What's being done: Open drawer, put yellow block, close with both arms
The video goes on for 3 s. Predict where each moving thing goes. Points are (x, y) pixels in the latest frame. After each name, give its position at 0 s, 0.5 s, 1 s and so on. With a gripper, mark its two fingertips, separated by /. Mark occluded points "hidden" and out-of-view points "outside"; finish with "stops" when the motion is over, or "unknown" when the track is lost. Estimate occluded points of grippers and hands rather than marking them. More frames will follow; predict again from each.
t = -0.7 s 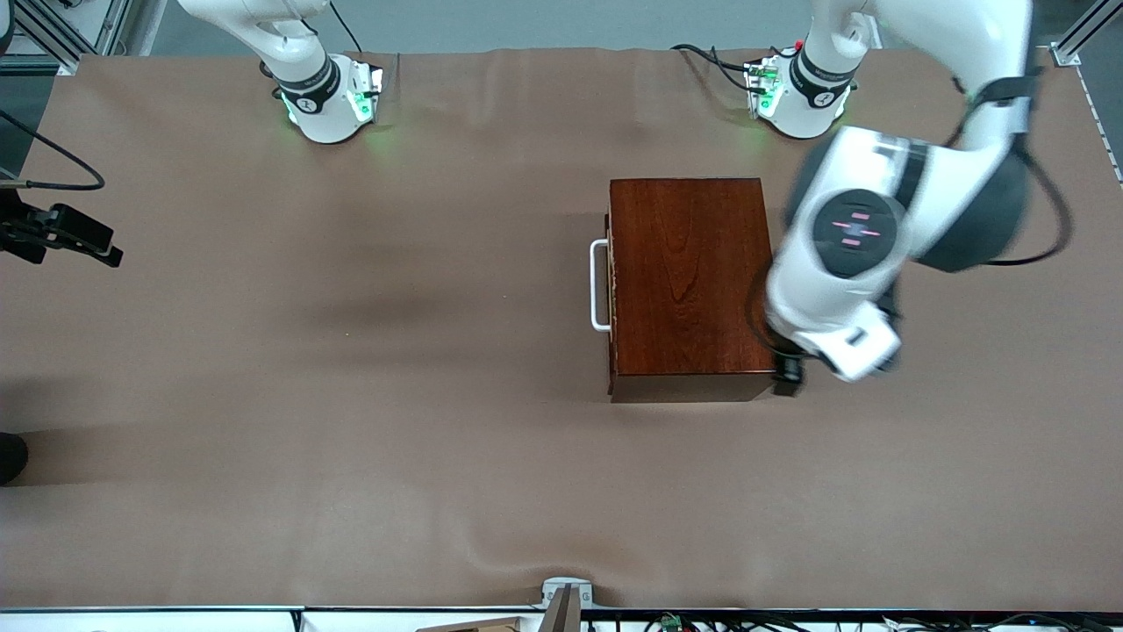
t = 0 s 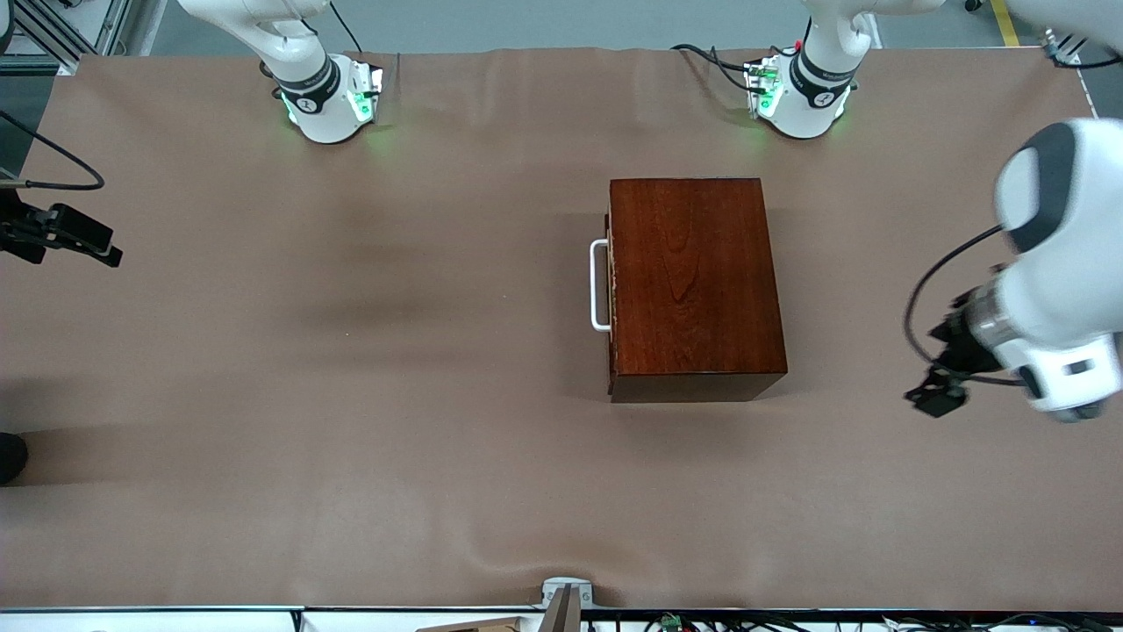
robot's left gripper: (917, 398)/(939, 339) (980, 339)/(1023, 298) (961, 249)/(1028, 238) (967, 224)/(1040, 226) (968, 217)/(1043, 220) (980, 217)/(1060, 219) (962, 218)/(1041, 219)

